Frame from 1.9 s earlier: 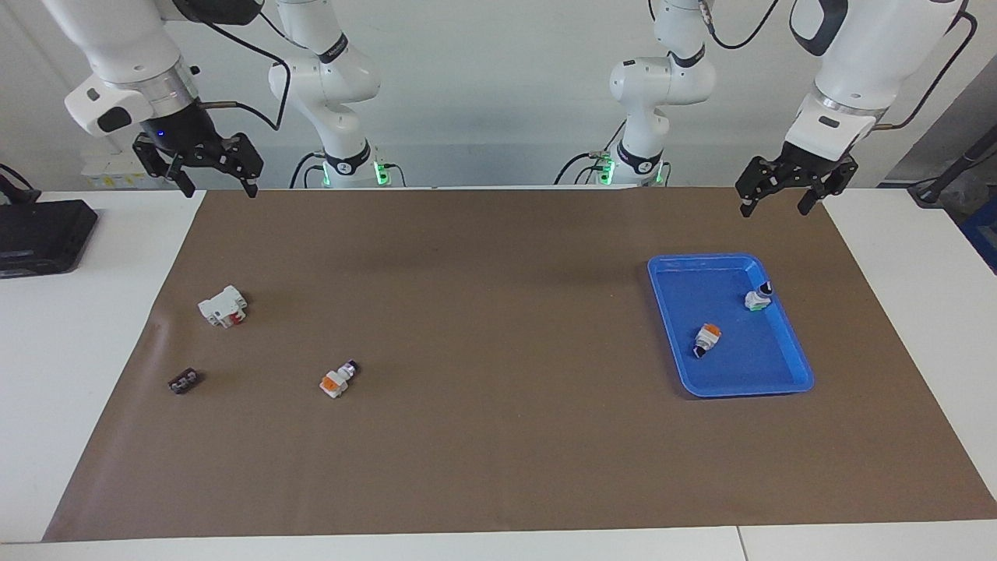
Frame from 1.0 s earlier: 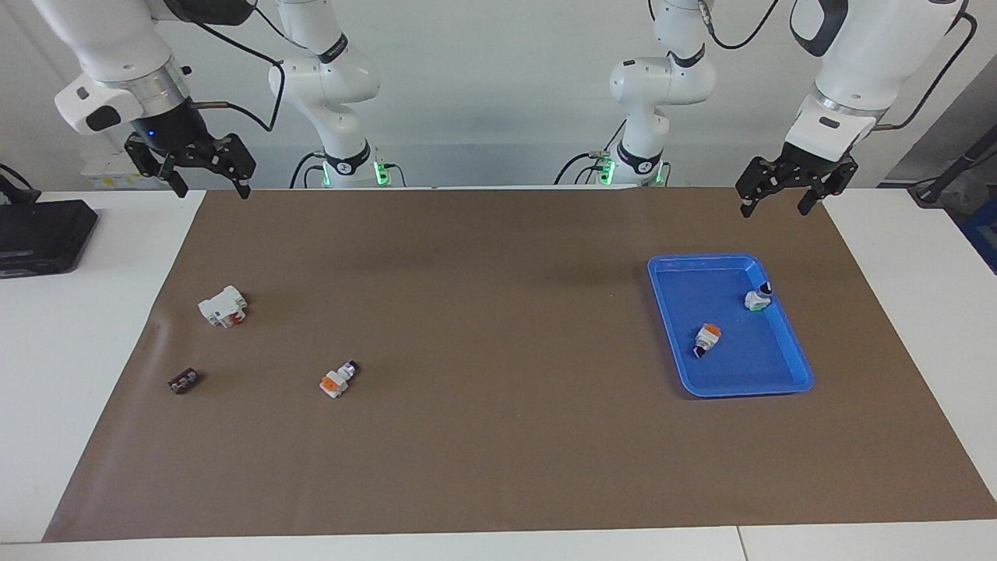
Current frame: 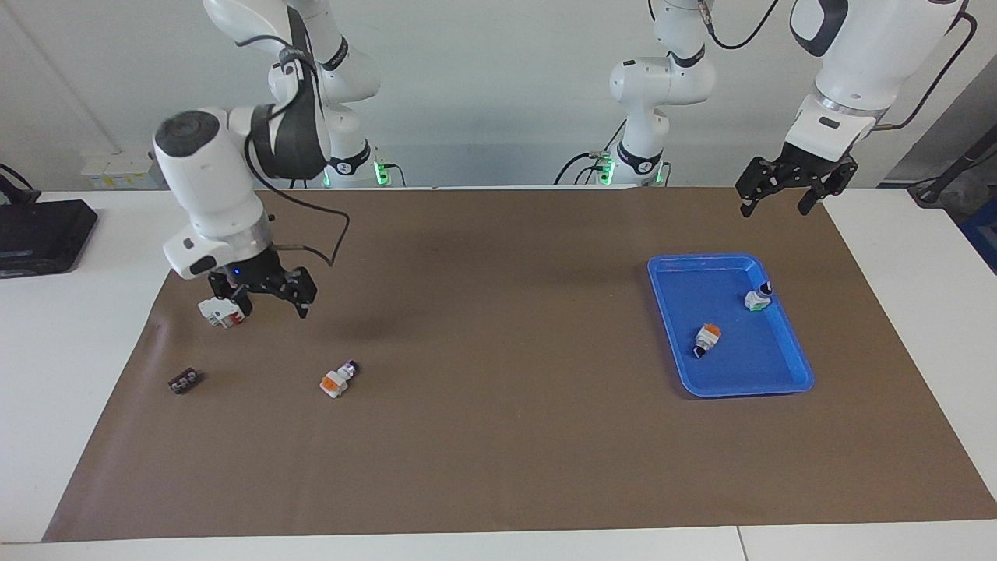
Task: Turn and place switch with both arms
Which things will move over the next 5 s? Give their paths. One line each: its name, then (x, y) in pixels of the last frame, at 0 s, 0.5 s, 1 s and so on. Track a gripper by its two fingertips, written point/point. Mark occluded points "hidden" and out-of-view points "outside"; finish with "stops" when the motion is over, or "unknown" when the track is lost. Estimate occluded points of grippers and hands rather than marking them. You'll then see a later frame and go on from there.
white and orange switch with black knob: (338, 379) (338, 379) (338, 379) (337, 379) (334, 377) (346, 371) (382, 309) (439, 255) (515, 227) (541, 213) (549, 208)
robot's left gripper: (748, 213)/(801, 211) (748, 213)/(801, 211) (748, 213)/(801, 211) (748, 213)/(801, 211) (748, 213)/(801, 211) (748, 213)/(801, 210) (748, 213)/(801, 210) (748, 213)/(801, 210) (748, 213)/(801, 210) (746, 212)/(799, 211) (714, 209)/(760, 210)
robot's right gripper: (253, 315)/(305, 318) (310, 365)/(352, 376) (314, 367)/(351, 385) (316, 371)/(349, 388) (326, 377)/(344, 387) (341, 373)/(354, 383) (384, 309)/(391, 322) (445, 235)/(445, 254) (522, 223)/(519, 243) (546, 210)/(546, 227) (554, 203)/(555, 221)

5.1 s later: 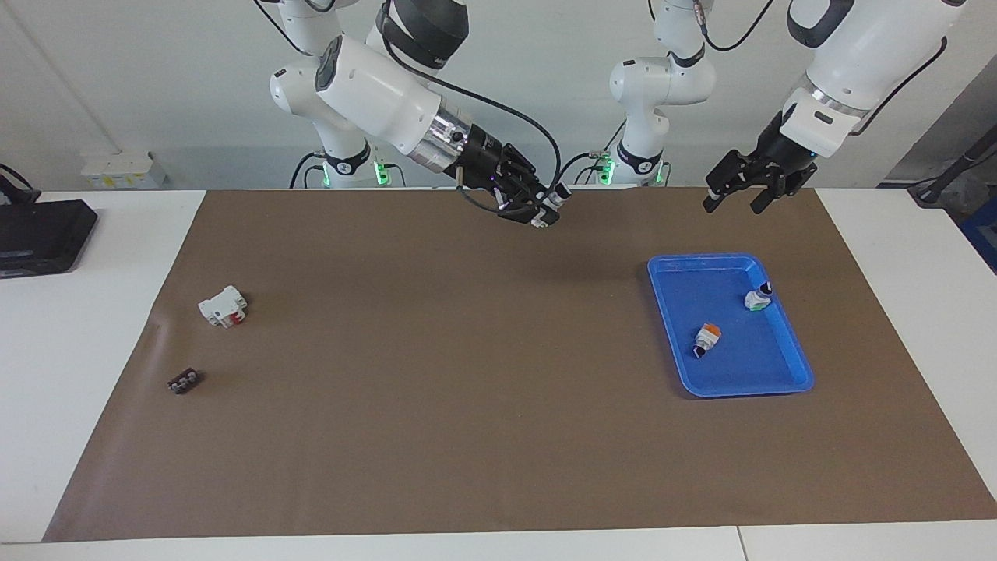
white and orange switch with black knob: (550, 207) (548, 197) (548, 195) (553, 193) (568, 192) stops
robot's left gripper: (710, 208)/(754, 209) (670, 193)/(702, 198) (632, 187)/(654, 190) (621, 186)/(634, 185) (592, 182)/(599, 179) (595, 181)/(601, 178) (615, 181)/(620, 175) (602, 186)/(608, 178) (597, 195)/(602, 187) stops
robot's right gripper: (554, 202)/(555, 220) (554, 193)/(556, 210) (553, 191)/(555, 208) (556, 190)/(559, 207) (573, 188)/(578, 203) stops

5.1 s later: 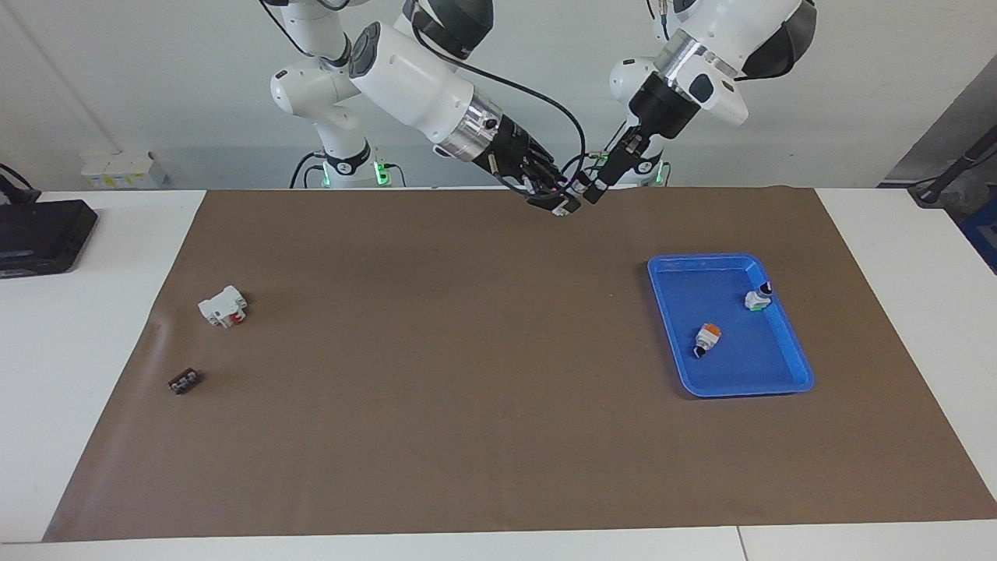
robot's left gripper: (591, 197)/(596, 190) (590, 191)/(596, 184) (577, 184)/(583, 178) (578, 182)/(584, 176) (580, 180)/(586, 175) (599, 184)/(605, 176) (596, 182)/(602, 174) (593, 185)/(599, 178) stops

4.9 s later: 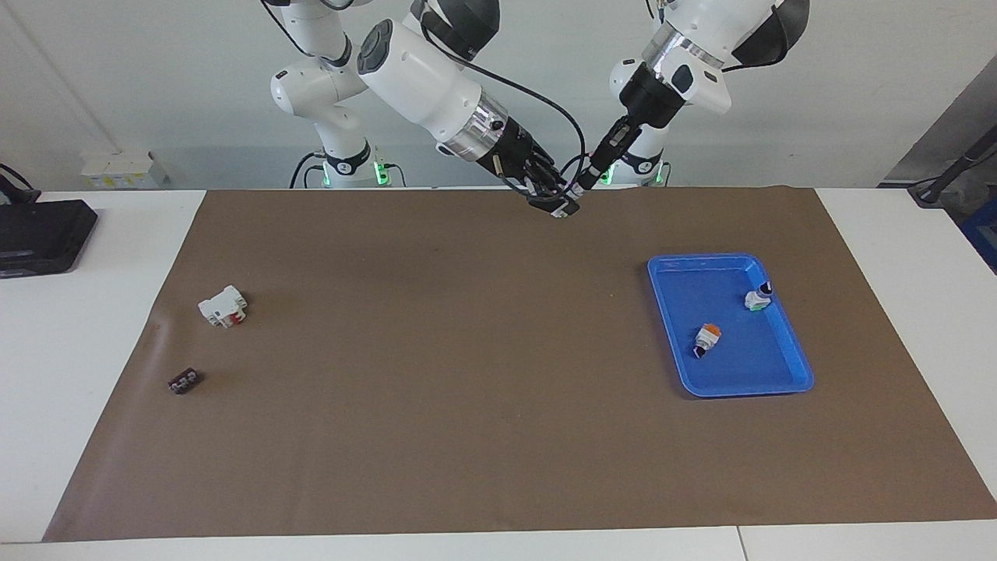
white and orange switch with black knob: (567, 199) (567, 199) (567, 199) (566, 202) (569, 205) (574, 207) (578, 210) (604, 227) (637, 241) (706, 262) (723, 295)
robot's left gripper: (586, 184)/(588, 182) (587, 184)/(588, 182) (588, 185)/(588, 182) (588, 186)/(586, 182) (592, 189)/(588, 185) (598, 191)/(593, 187) (599, 191)/(593, 188) (624, 209)/(619, 205) (654, 225)/(649, 222) (727, 246)/(722, 242) (738, 285)/(736, 282)
robot's right gripper: (571, 194)/(575, 210) (571, 194)/(576, 210) (571, 195)/(575, 211) (570, 197)/(575, 213) (573, 200)/(578, 216) (578, 201)/(583, 218) (578, 202)/(583, 218) (561, 180)/(570, 212) (510, 152)/(537, 174) (439, 194)/(483, 204) (307, 237)/(363, 237)

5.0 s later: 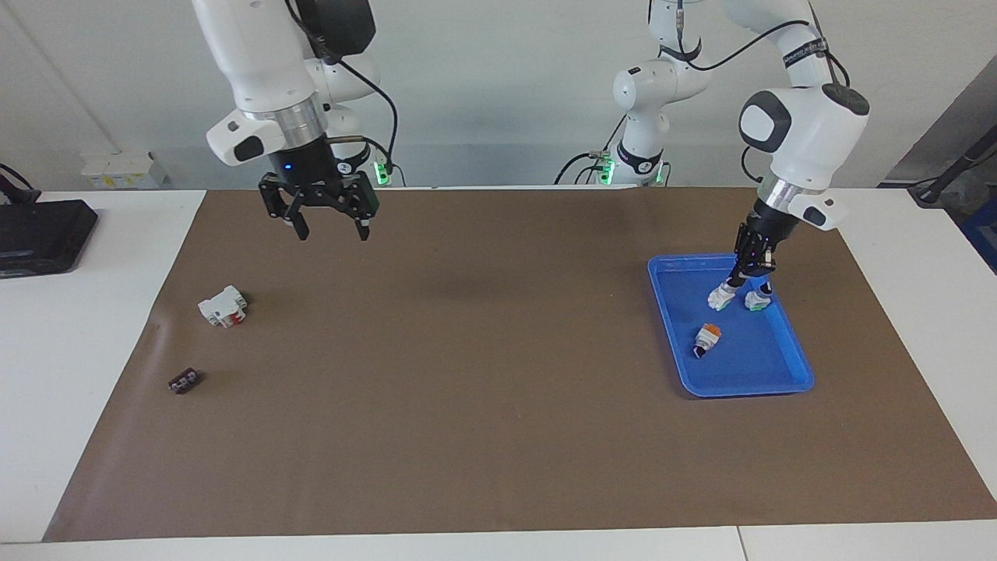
white and orange switch with black knob: (723, 295) (738, 308) (735, 304) stops
robot's left gripper: (738, 284)/(737, 280) (750, 301)/(752, 299) (743, 293)/(747, 292) (739, 291)/(769, 282) (731, 272)/(770, 265) (700, 226)/(745, 224) (698, 224)/(744, 222) (718, 227)/(765, 225) (728, 227)/(782, 224) (736, 227)/(792, 228) (745, 216)/(803, 217)
robot's right gripper: (310, 236)/(366, 237) (186, 201)/(243, 204) (178, 188)/(235, 193) (179, 186)/(236, 191) (196, 182)/(254, 186) stops

